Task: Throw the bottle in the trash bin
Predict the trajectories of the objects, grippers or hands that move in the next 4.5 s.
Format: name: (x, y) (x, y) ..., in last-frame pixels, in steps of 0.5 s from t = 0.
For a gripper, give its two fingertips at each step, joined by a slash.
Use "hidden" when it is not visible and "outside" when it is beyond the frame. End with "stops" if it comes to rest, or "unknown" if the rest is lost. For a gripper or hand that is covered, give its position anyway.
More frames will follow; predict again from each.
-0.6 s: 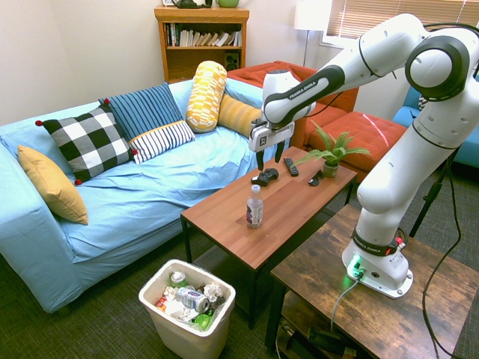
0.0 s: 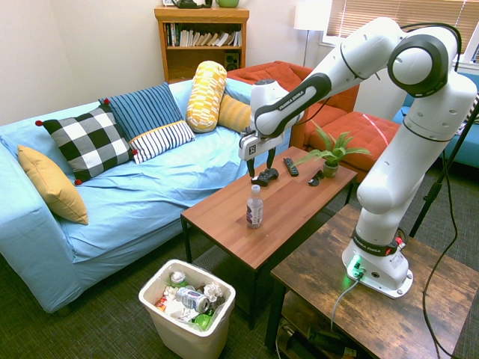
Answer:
clear plastic bottle: (254, 209) (254, 209) (254, 209) (254, 209) (254, 206) (240, 215) (212, 240) (183, 264) (174, 267) (165, 293)
robot gripper: (252, 177)/(269, 168) (249, 186)/(266, 177) (247, 196)/(264, 186) (248, 199)/(262, 191) (250, 196)/(260, 191) (236, 207)/(245, 201) (206, 233)/(215, 226) (176, 259)/(184, 251) (165, 261)/(176, 253) (157, 263)/(176, 249)

